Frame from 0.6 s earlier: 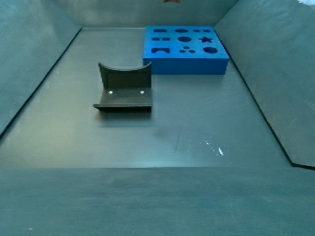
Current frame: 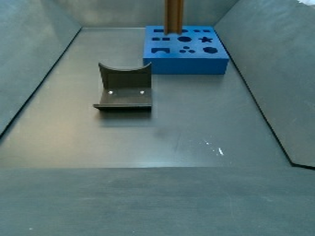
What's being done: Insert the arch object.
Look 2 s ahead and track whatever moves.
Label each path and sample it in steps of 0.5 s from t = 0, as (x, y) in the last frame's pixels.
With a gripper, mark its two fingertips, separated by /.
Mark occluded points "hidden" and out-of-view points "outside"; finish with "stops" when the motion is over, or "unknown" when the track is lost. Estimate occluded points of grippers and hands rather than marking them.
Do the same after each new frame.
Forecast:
brown arch peg: (174, 16) (169, 24) (162, 25) (160, 26) (160, 29)
robot gripper: outside (158, 3)/(182, 2) (150, 5)/(174, 4) (148, 12)/(171, 11) (149, 21)/(171, 20)

